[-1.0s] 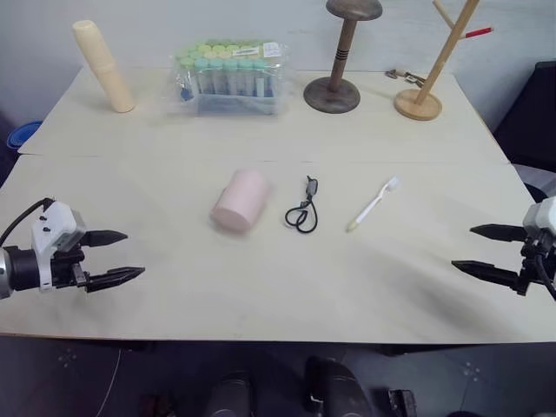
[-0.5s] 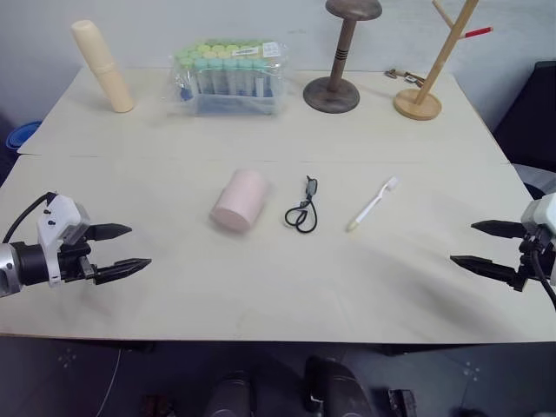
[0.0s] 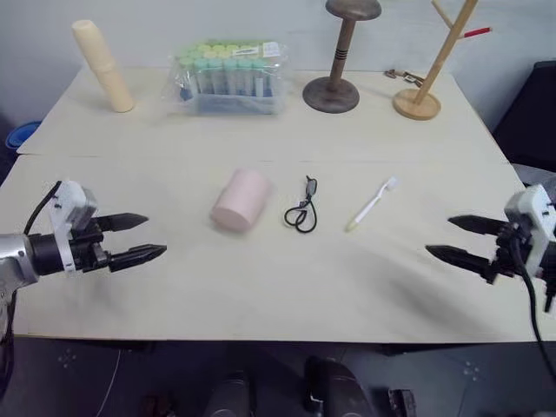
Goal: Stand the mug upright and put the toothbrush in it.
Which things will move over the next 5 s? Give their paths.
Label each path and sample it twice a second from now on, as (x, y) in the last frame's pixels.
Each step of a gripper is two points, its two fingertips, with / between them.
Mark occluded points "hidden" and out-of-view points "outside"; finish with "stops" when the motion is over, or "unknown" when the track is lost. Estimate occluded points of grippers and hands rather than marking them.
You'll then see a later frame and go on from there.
pink mug: (241, 201) (235, 201) (235, 200) (235, 199) (228, 201) (232, 201) (245, 200) (253, 202) (251, 191) (281, 151) (275, 198)
black cord lanyard with clip: (302, 207) (297, 206) (344, 193) (391, 180) (446, 208) (463, 254) (479, 278) stops
white toothbrush: (373, 204) hidden hidden hidden (359, 199) (364, 202) (374, 204) stops
left gripper: (149, 218)/(167, 248) (205, 180)/(221, 216) (230, 176)/(245, 215) (255, 173)/(269, 213) (272, 171)/(284, 208) (227, 154)/(251, 176) (211, 182)/(216, 187) (230, 197)/(234, 202) (233, 189)/(235, 195) (256, 137)/(257, 142) (249, 189)/(255, 196)
right gripper: (447, 220)/(425, 247) (327, 184)/(297, 193) (365, 170)/(344, 177) (403, 156)/(391, 161) (442, 177)/(433, 184) (419, 179)/(399, 198) (364, 198)/(354, 235) (360, 198)/(353, 234) (366, 197)/(356, 233) (379, 189)/(362, 220) (386, 197)/(367, 223)

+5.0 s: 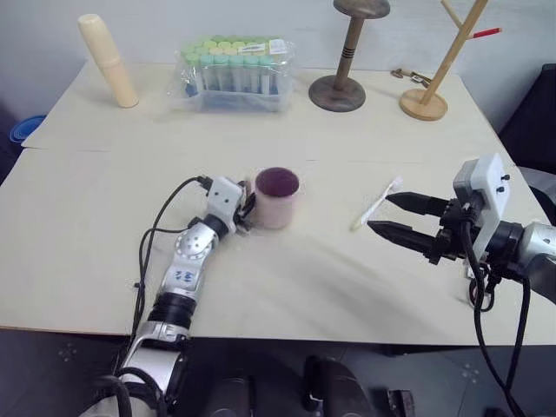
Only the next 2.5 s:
pink mug: (275, 198) (258, 202) (253, 204) (237, 206) (233, 207) (232, 207)
black cord lanyard with clip: (480, 279) (479, 278) hidden hidden (453, 255) (453, 255)
white toothbrush: (376, 204) (374, 204) (369, 203) (343, 188) (259, 123) (238, 150)
left gripper: (249, 189)/(255, 196) (201, 176)/(230, 199) (234, 174)/(230, 223) (234, 171)/(232, 218) (185, 170)/(193, 208) (165, 160)/(182, 198)
right gripper: (386, 197)/(367, 223) (393, 185)/(372, 208) (377, 189)/(360, 191) (346, 168)/(340, 171) (261, 98)/(256, 101) (239, 118)/(229, 125)

